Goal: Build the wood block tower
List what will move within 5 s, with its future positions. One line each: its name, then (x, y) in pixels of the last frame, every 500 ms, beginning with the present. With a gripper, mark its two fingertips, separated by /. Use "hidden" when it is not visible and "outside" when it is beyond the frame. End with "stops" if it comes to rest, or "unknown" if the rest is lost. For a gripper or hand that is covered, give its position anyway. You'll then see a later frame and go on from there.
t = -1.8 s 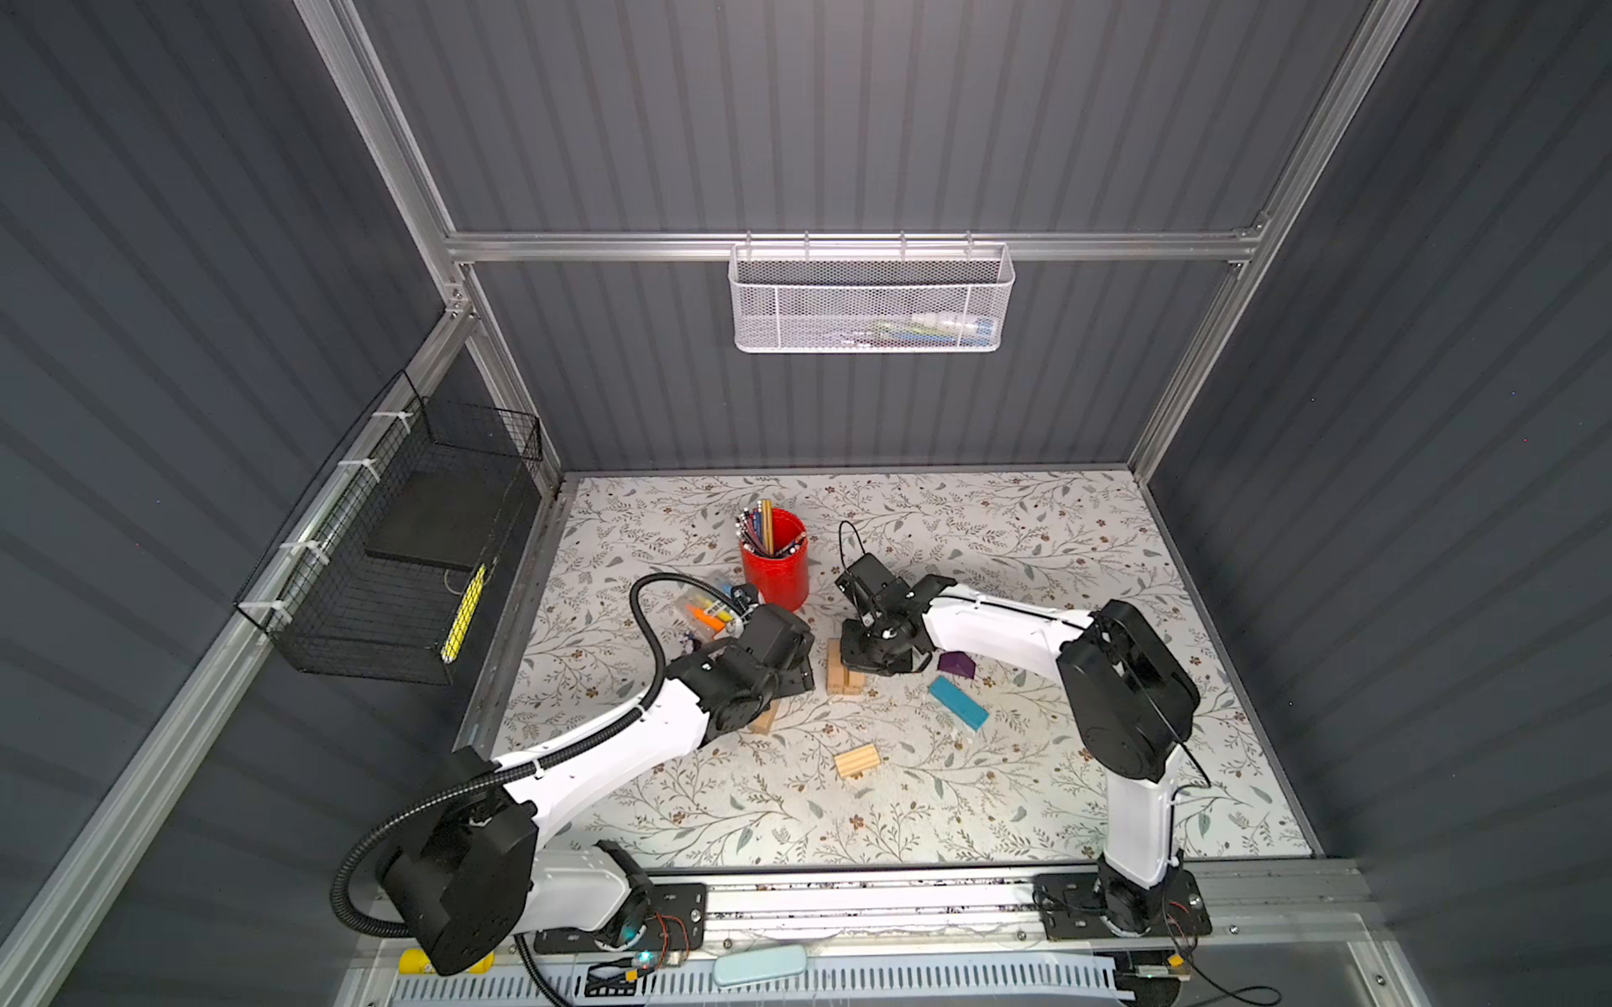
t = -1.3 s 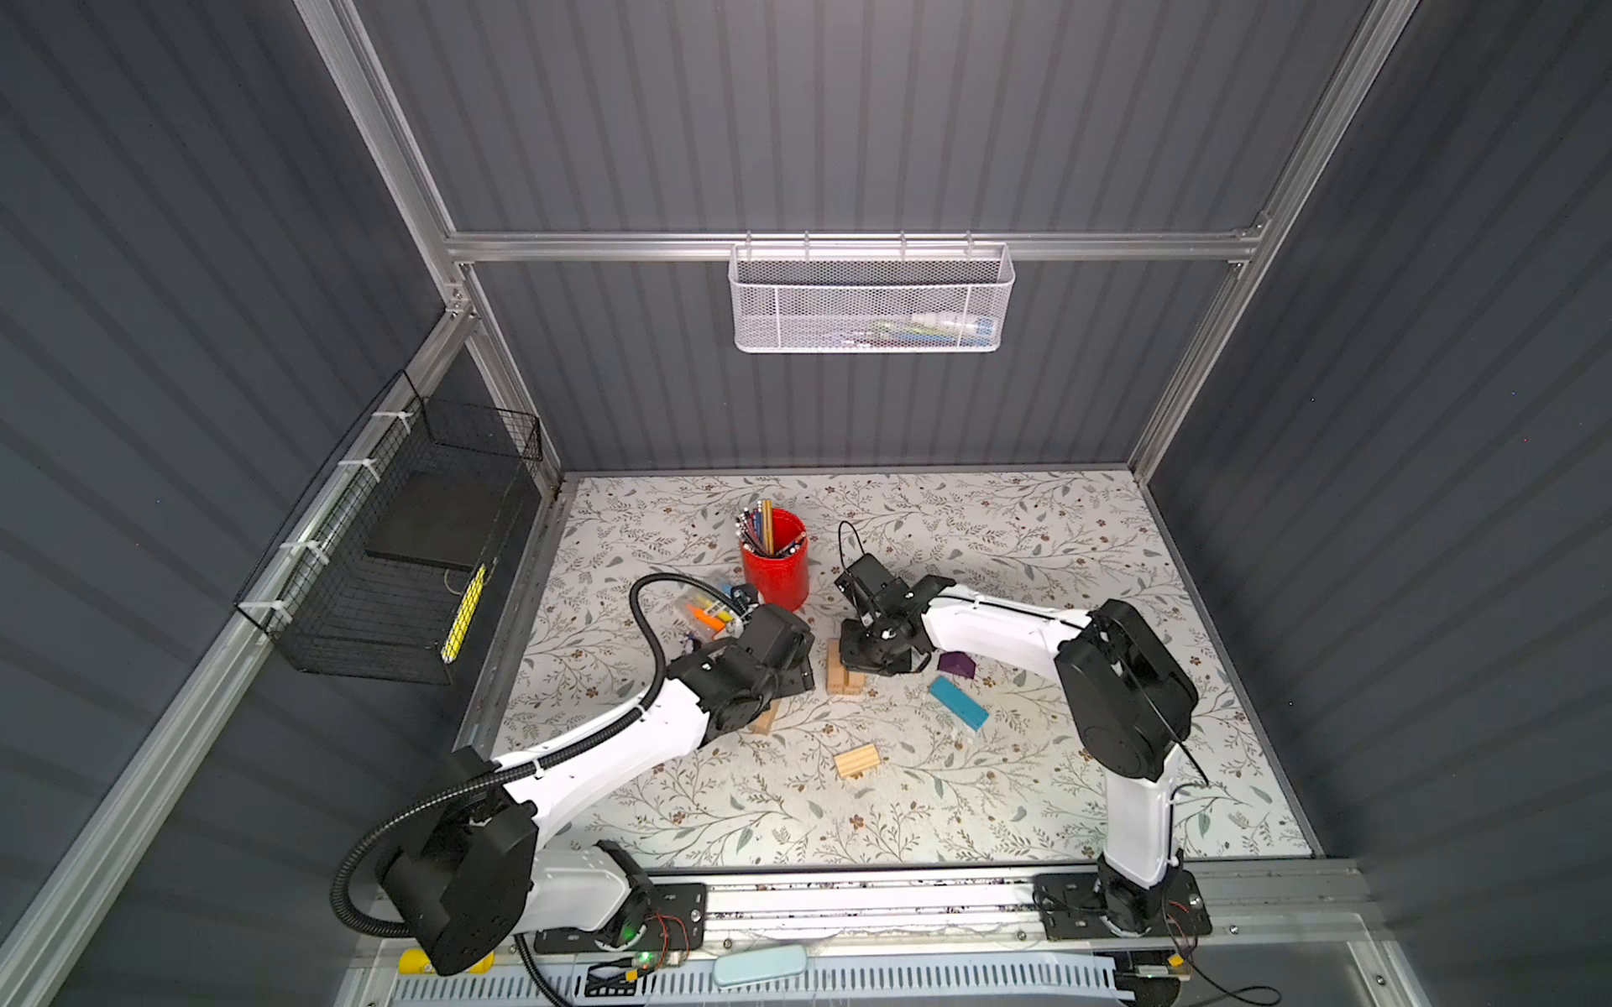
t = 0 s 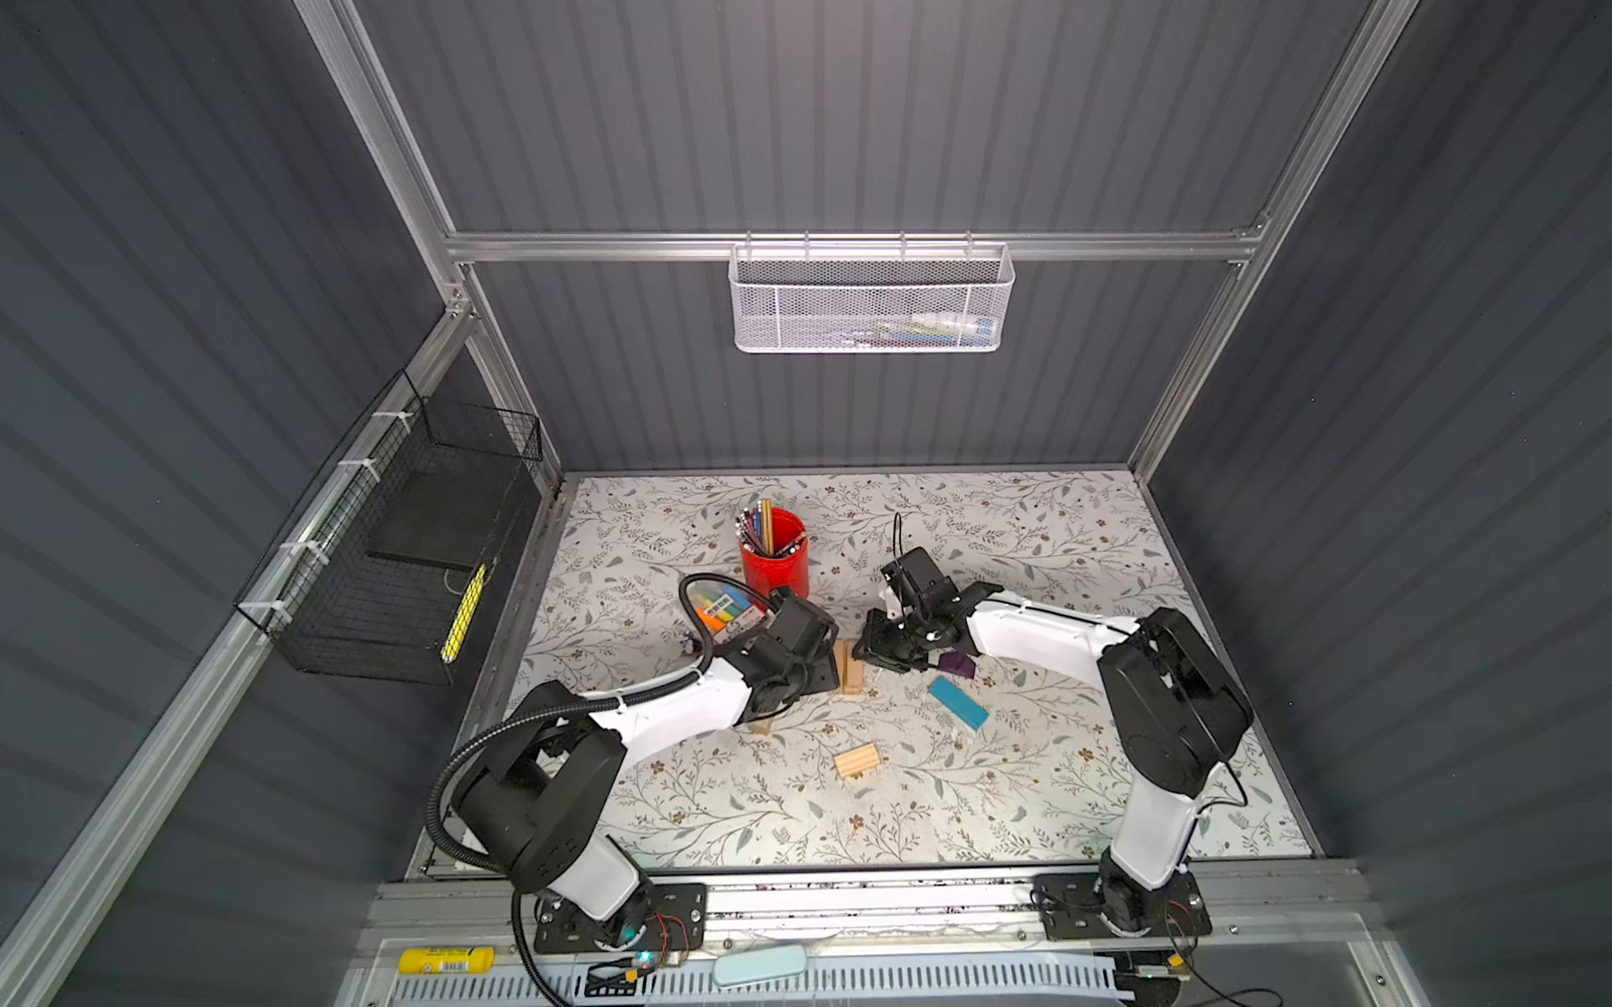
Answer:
robot's right gripper: (852, 654)/(866, 659) (853, 660)/(865, 664) (852, 662)/(862, 666) (851, 662)/(861, 666) (847, 654)/(858, 658) (848, 653)/(864, 660) (855, 653)/(876, 660) (877, 651)/(908, 655) (924, 686)/(967, 689) (926, 695)/(974, 698) (923, 719)/(962, 716)

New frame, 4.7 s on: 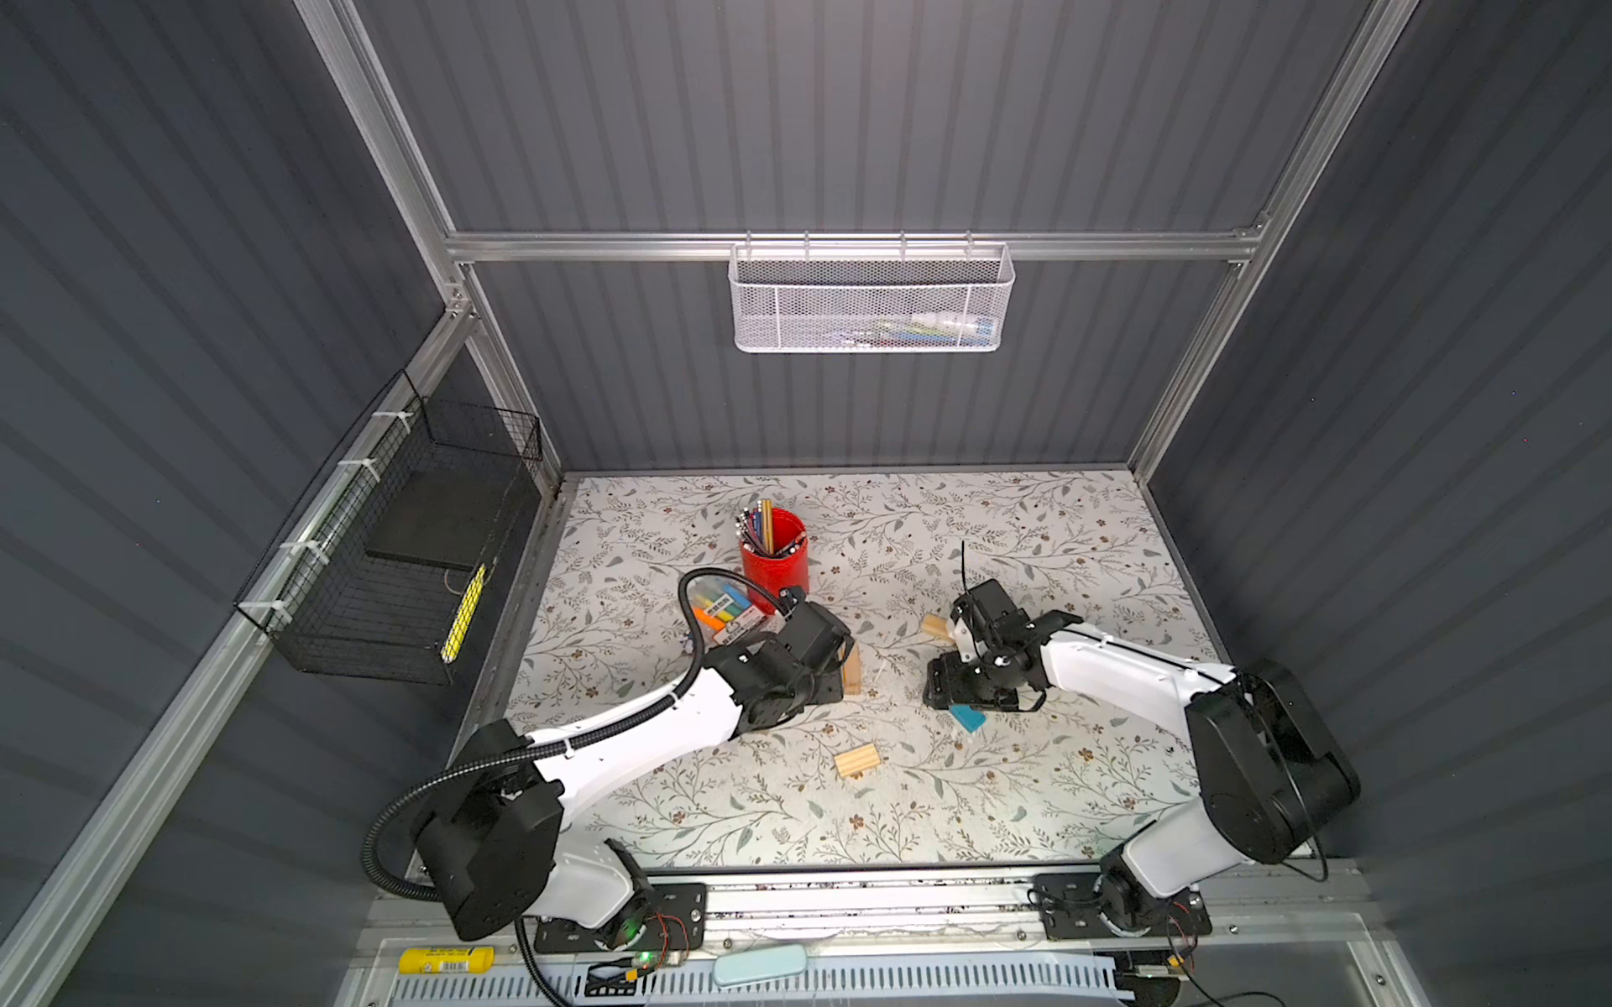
teal rectangular block: (960, 705) (952, 710) (952, 710) (941, 703) (889, 667) (853, 660) stops
robot's left gripper: (805, 675)/(837, 672) (802, 673)/(835, 670) (799, 672)/(833, 668) (797, 671)/(831, 667) (770, 662)/(805, 656) (741, 675)/(777, 667) stops
robot's right gripper: (924, 700)/(970, 702) (931, 721)/(967, 718) (935, 712)/(958, 710) (938, 705)/(957, 704) (877, 663)/(897, 665) (839, 660)/(858, 661) stops

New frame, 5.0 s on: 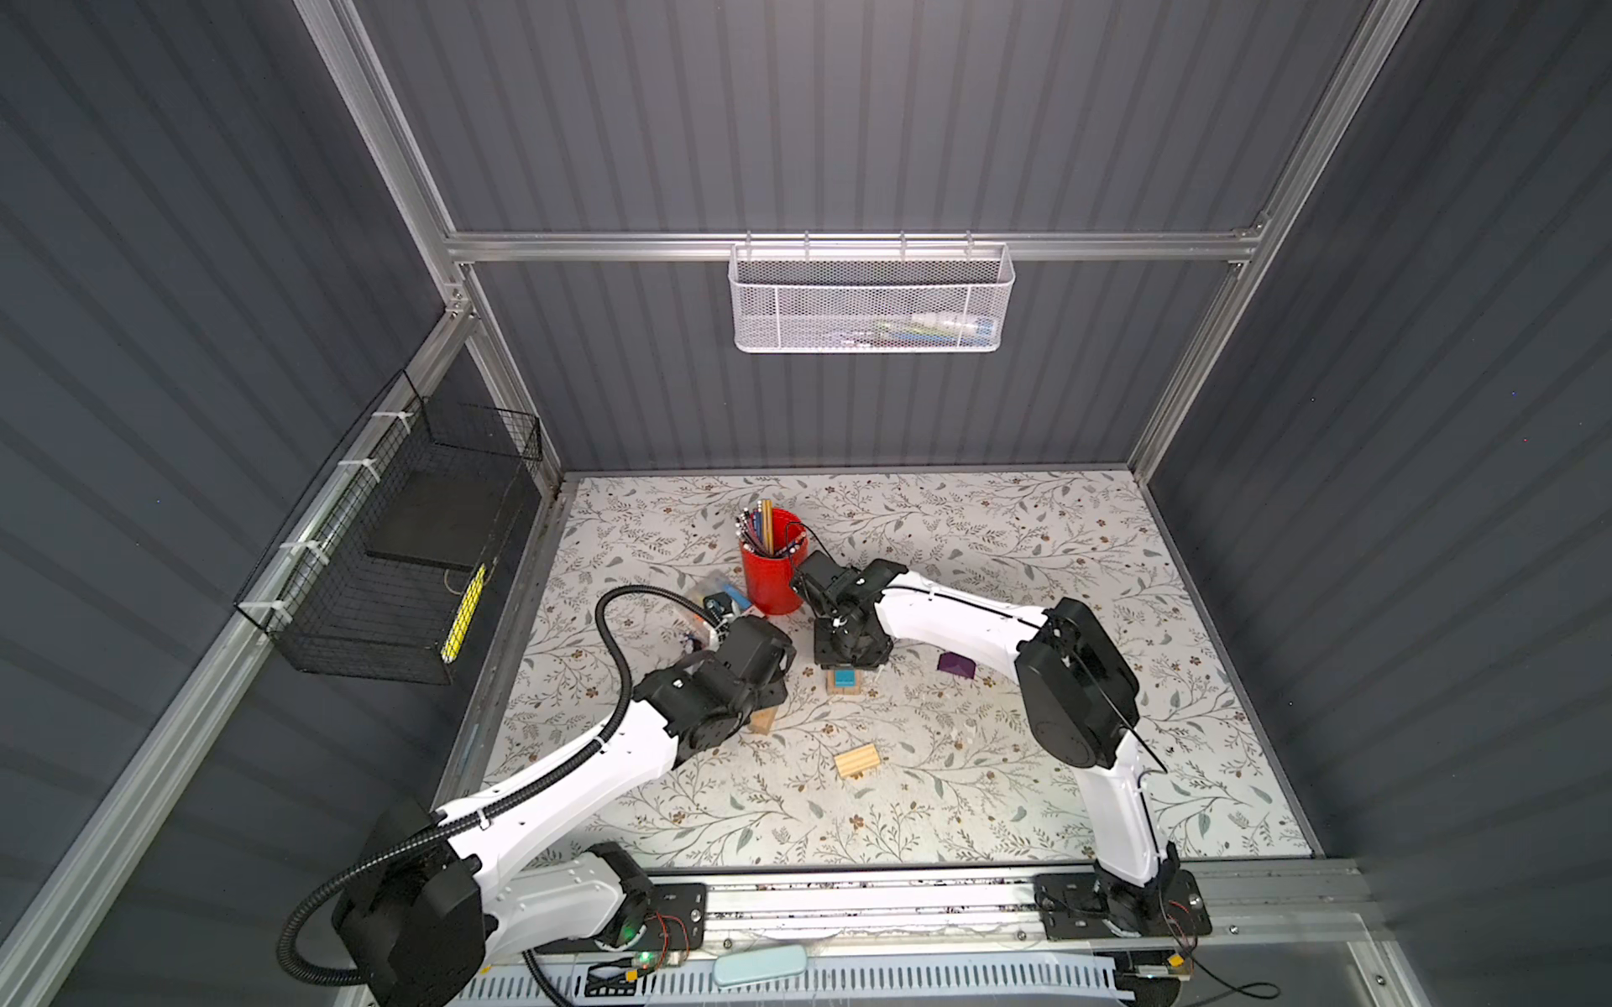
robot's left gripper: (737, 676)/(774, 666) (737, 676)/(774, 666) (737, 677)/(774, 667) (736, 678)/(773, 668) (730, 689)/(776, 684) (742, 702)/(787, 705) (758, 709)/(789, 710) (765, 711)/(784, 711) (773, 687)/(793, 685) (828, 659)/(849, 658) (837, 650)/(857, 650)
robot's right gripper: (829, 661)/(853, 662) (828, 659)/(852, 660) (831, 659)/(852, 659) (827, 658)/(855, 658) (834, 650)/(876, 646) (854, 674)/(904, 659) (850, 670)/(905, 656) (852, 665)/(906, 653) (881, 643)/(935, 640) (920, 636)/(973, 646) (926, 641)/(978, 655)

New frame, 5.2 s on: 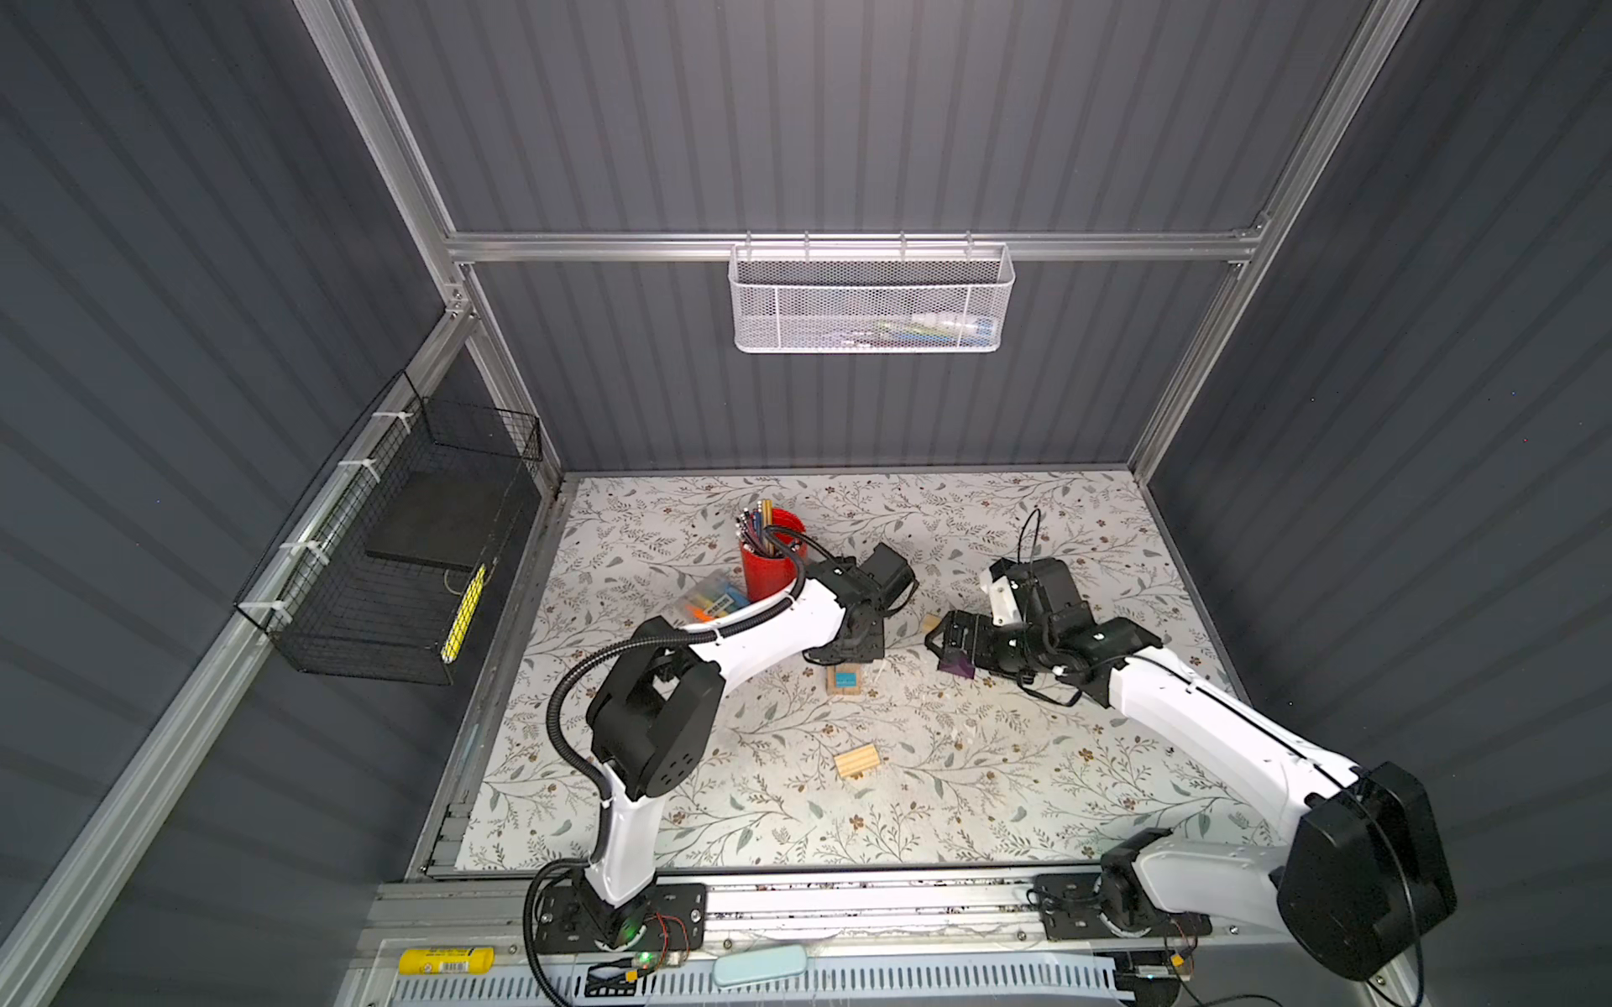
robot's left gripper: (839, 650)/(858, 650) (838, 650)/(858, 651) (833, 651)/(858, 651) (835, 653)/(856, 653) (826, 647)/(864, 645) (806, 622)/(859, 617) (779, 626)/(845, 624) (771, 628)/(837, 625) stops
robot's right gripper: (927, 641)/(979, 656) (929, 642)/(980, 658) (929, 640)/(980, 657) (929, 637)/(980, 654) (931, 639)/(981, 655) (930, 618)/(986, 630) (909, 610)/(964, 616) (900, 615)/(951, 619) (904, 633)/(947, 636) stops

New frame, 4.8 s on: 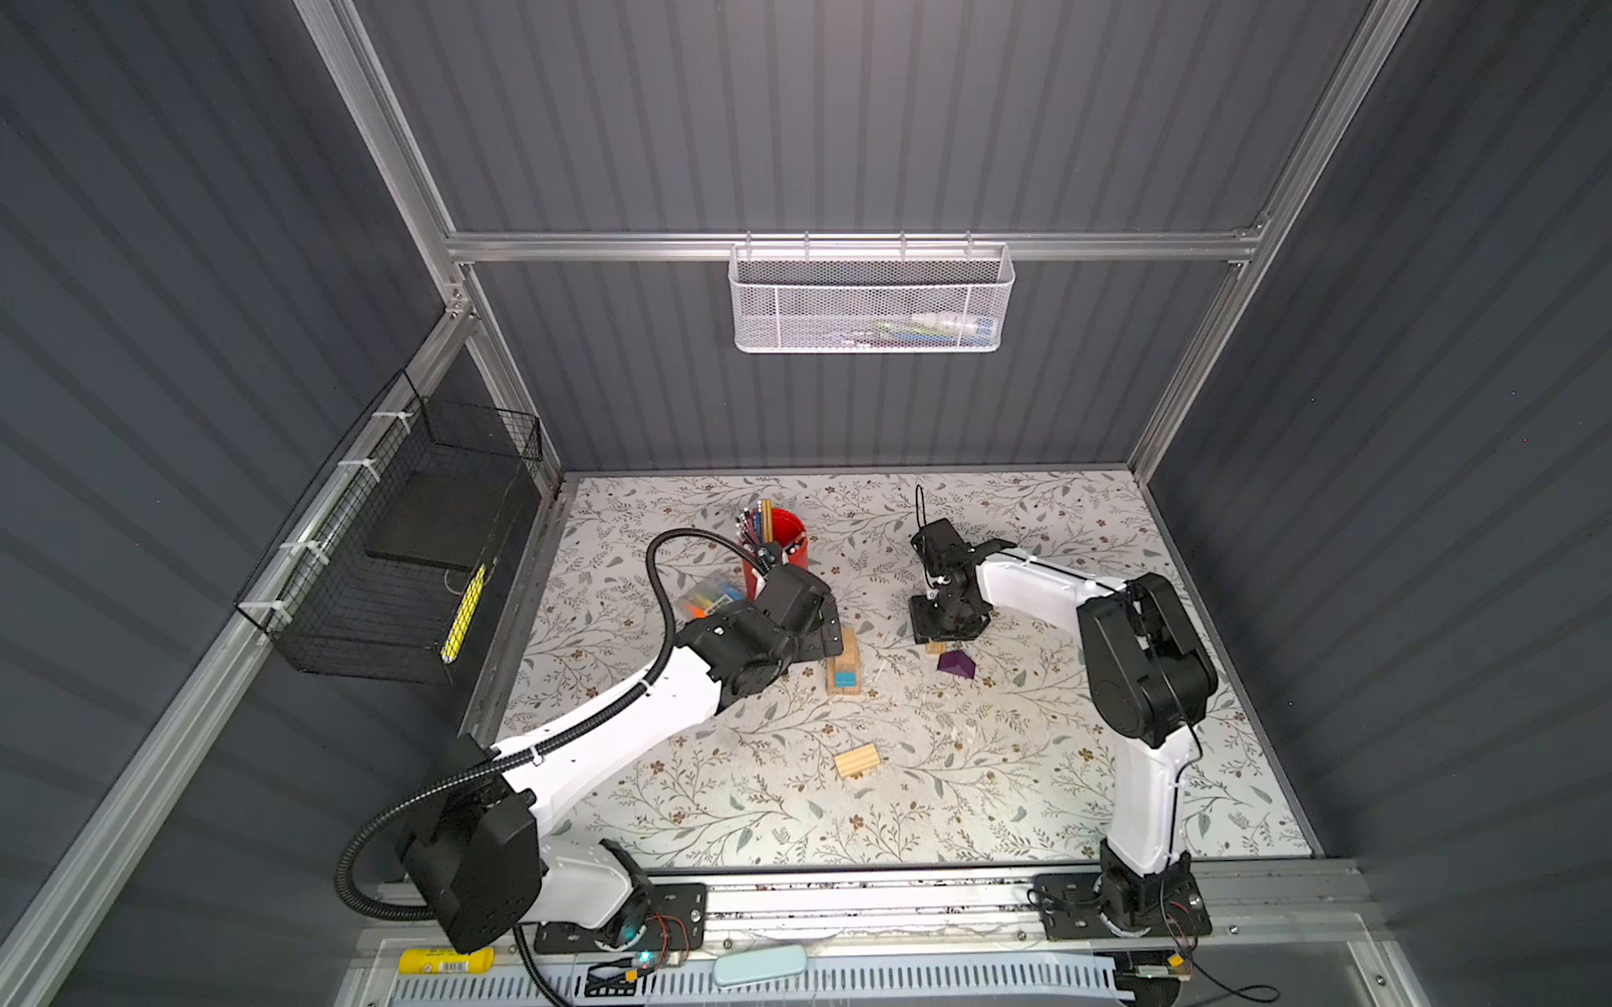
short plain wood block: (939, 637) (937, 637) (937, 639) (922, 626) (881, 630) (851, 637) stops
robot's left gripper: (766, 628)/(831, 620) (762, 630)/(828, 621) (761, 629)/(827, 619) (740, 642)/(807, 630) (712, 665)/(779, 648) (702, 671)/(769, 652) stops
robot's right gripper: (914, 638)/(944, 636) (918, 635)/(940, 634) (920, 640)/(938, 639) (920, 615)/(939, 615) (857, 624)/(877, 624) (840, 634)/(860, 635) (837, 640)/(857, 640) stops

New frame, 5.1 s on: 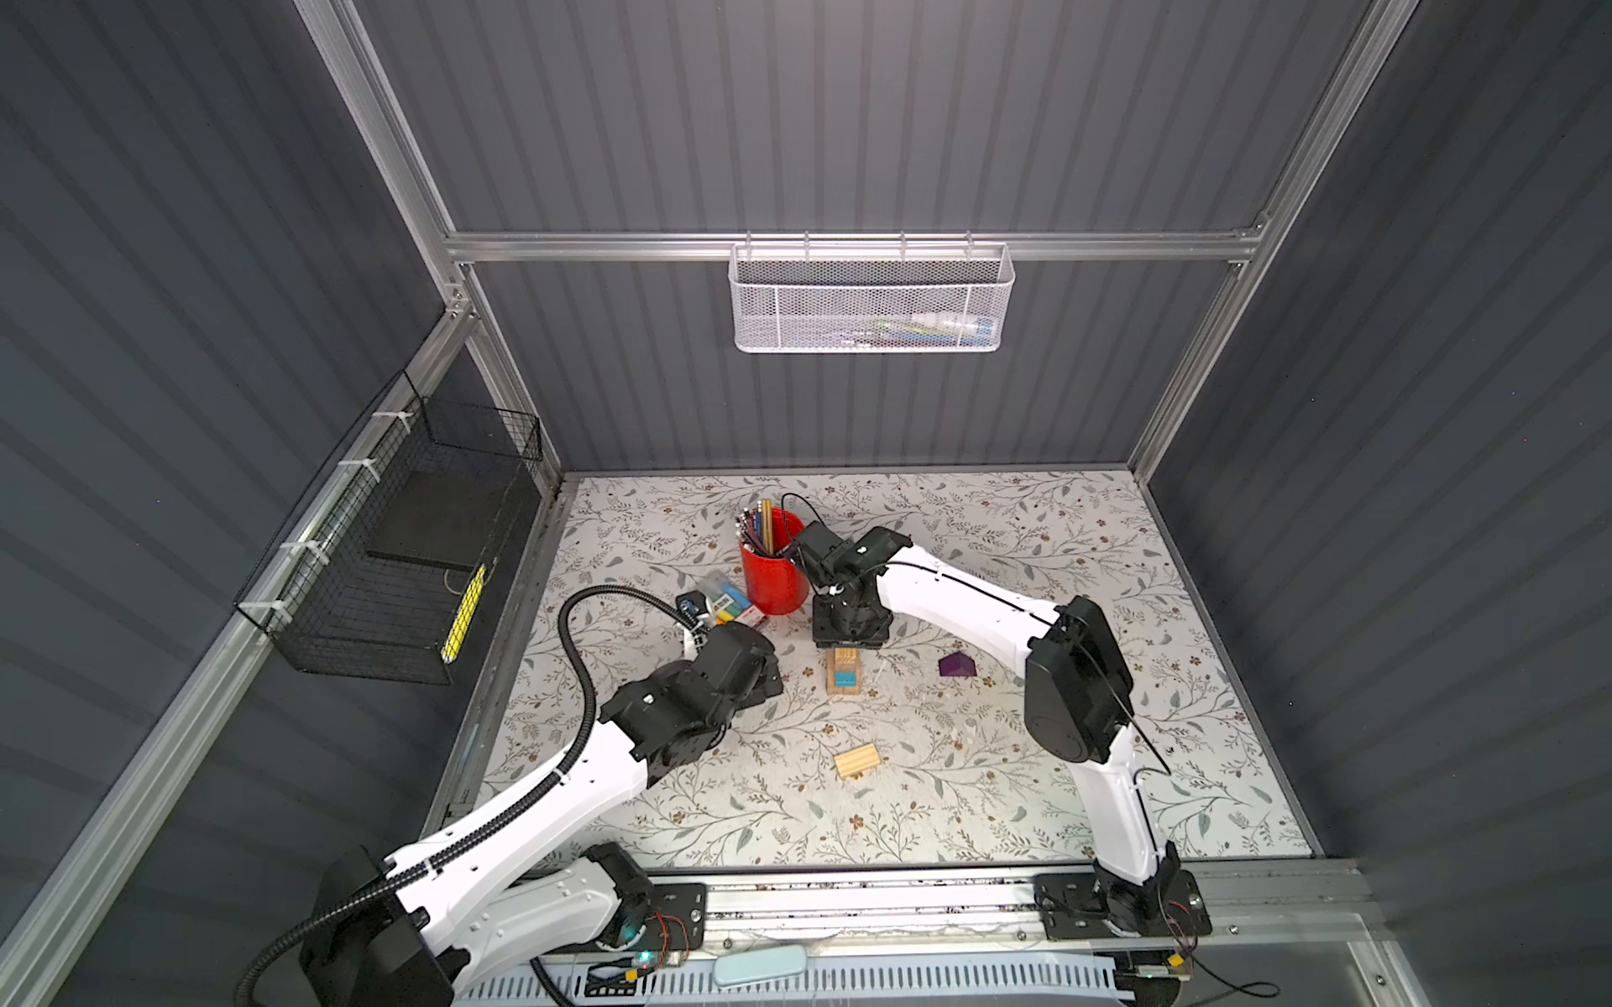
robot's left gripper: (698, 674)/(765, 655) (712, 667)/(781, 657) (781, 699)/(845, 717) (828, 737)/(875, 771) (837, 741)/(873, 768) (848, 755)/(873, 772) (854, 766)/(877, 777) (858, 767)/(877, 774) (854, 734)/(875, 738) (831, 621)/(852, 618) (834, 631)/(853, 630)
robot's right gripper: (826, 643)/(856, 643) (841, 613)/(891, 614) (904, 652)/(964, 652) (930, 656)/(984, 662) (937, 647)/(990, 656) (937, 644)/(988, 653) (934, 643)/(985, 653) (936, 644)/(986, 654) (941, 656)/(993, 668) (944, 648)/(996, 668) (954, 642)/(1003, 668)

